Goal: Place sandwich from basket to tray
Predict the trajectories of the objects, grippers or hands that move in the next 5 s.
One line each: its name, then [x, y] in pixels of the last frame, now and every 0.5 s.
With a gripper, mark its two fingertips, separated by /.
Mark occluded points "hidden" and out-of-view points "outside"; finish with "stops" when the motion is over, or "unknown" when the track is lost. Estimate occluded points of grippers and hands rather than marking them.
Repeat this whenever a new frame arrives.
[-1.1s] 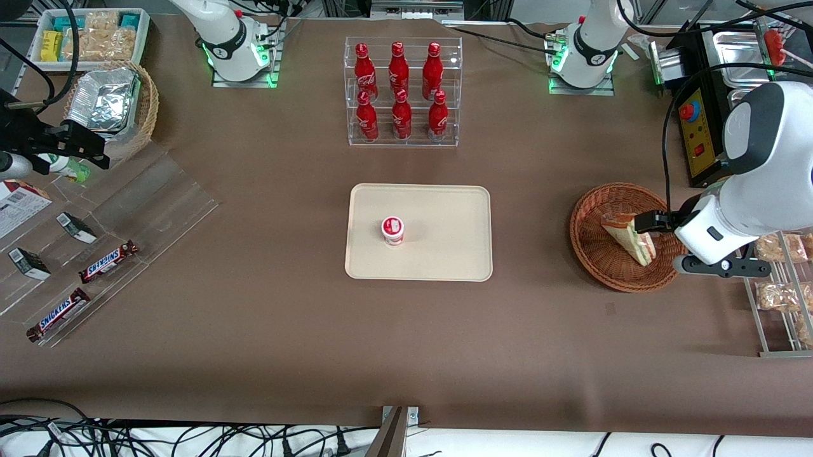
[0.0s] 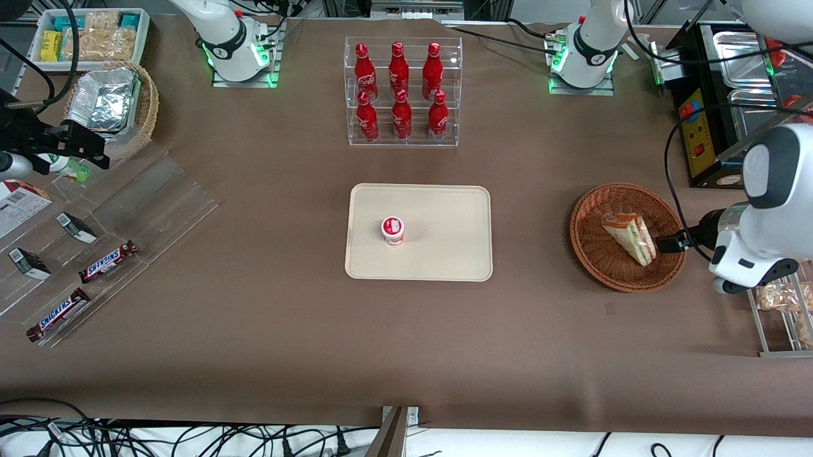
wrapped triangular sandwich: [630, 237] [630, 237] [630, 237] [630, 237] [630, 237] [630, 238] [633, 242] [633, 236] [586, 221] [536, 222] [487, 224]
gripper: [660, 242]/[700, 226] [646, 263]/[672, 239] [630, 250]/[655, 225] [619, 240]/[644, 217] [620, 236]/[646, 212] [620, 234]/[642, 213] [626, 232]/[635, 224] [631, 226]/[641, 220] [588, 204]/[600, 201] [516, 192]/[528, 192] [473, 202]/[484, 201]

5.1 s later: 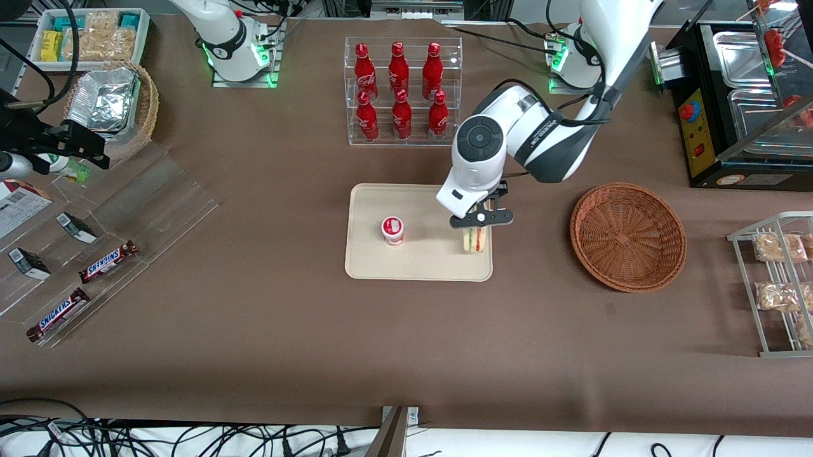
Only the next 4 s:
gripper: [469, 203]/[480, 202] [461, 206]/[471, 204] [454, 206]/[464, 204] [452, 209]/[463, 207] [443, 211]/[472, 205] [442, 215]/[478, 204] [484, 222]/[526, 210] [574, 233]/[621, 230] [636, 241]/[682, 244]

